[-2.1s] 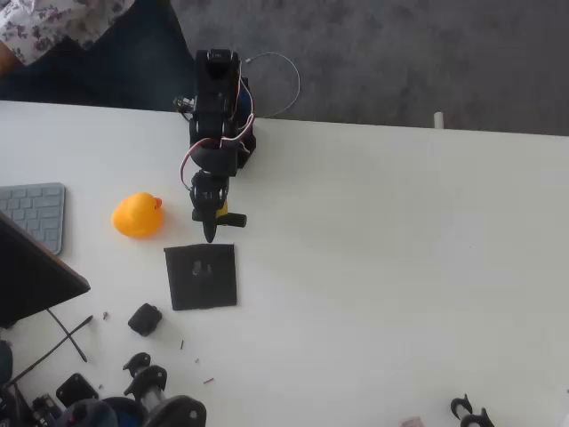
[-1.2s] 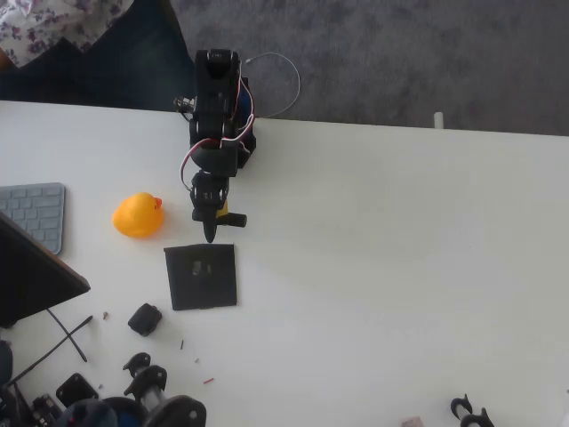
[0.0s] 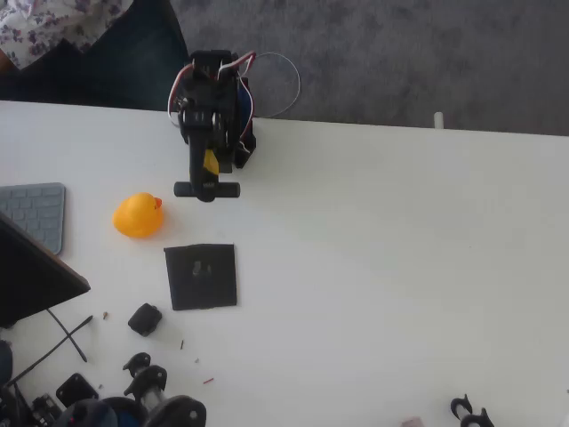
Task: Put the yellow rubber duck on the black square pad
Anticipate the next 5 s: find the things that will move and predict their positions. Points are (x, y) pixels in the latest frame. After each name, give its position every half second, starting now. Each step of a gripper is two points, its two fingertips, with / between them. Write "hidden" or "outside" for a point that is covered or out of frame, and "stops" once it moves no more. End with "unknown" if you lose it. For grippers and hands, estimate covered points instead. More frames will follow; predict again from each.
black robot gripper: (207, 197)/(204, 198) (154, 181)/(157, 182) (146, 179)/(154, 181) (166, 184)/(174, 186) (173, 187)/(179, 190) (149, 189)/(154, 195) (134, 179)/(138, 185) (122, 168)/(126, 174) (118, 162)/(125, 174) (122, 168)/(144, 197) (121, 181)/(146, 214)

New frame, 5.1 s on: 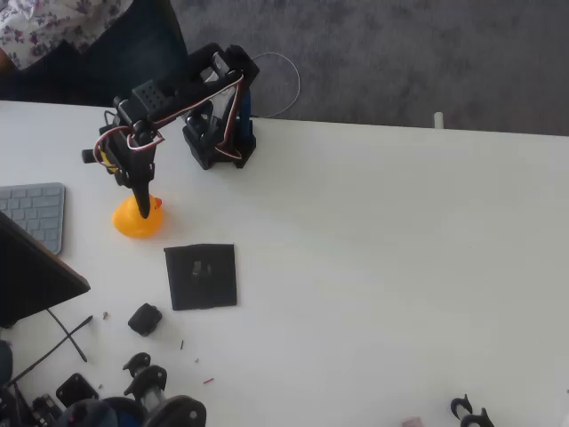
yellow rubber duck: (139, 215) (139, 215) (139, 215) (139, 215) (139, 215) (135, 213) (129, 212) (124, 216) (128, 232) (154, 248) (197, 254)
black robot gripper: (120, 185)/(145, 218) (124, 188)/(150, 221) (125, 191)/(149, 223) (130, 194)/(154, 225) (132, 195)/(156, 226) (132, 195)/(150, 220) (127, 194)/(141, 216) (122, 198)/(136, 220) (127, 212)/(140, 236) (154, 226)/(166, 251) (197, 232)/(208, 257)

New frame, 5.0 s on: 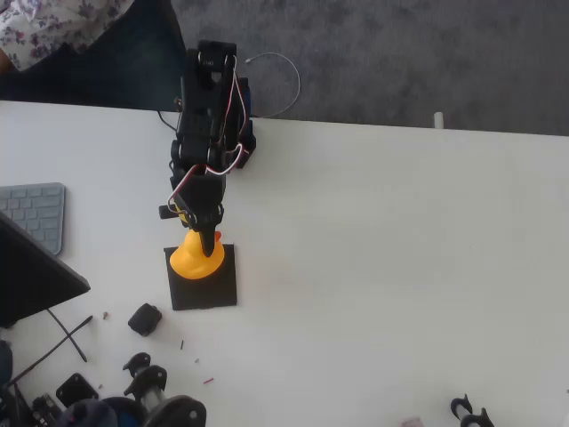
yellow rubber duck: (197, 254) (196, 270) (200, 274) (203, 276) stops
black robot gripper: (197, 232)/(208, 257) (195, 249)/(204, 273) (198, 253)/(209, 279) (199, 253)/(213, 284) (199, 241)/(213, 275) (199, 217)/(208, 251) (200, 219)/(207, 246) (202, 222)/(205, 242) (204, 224)/(207, 245) (204, 222)/(207, 243) (205, 221)/(205, 239)

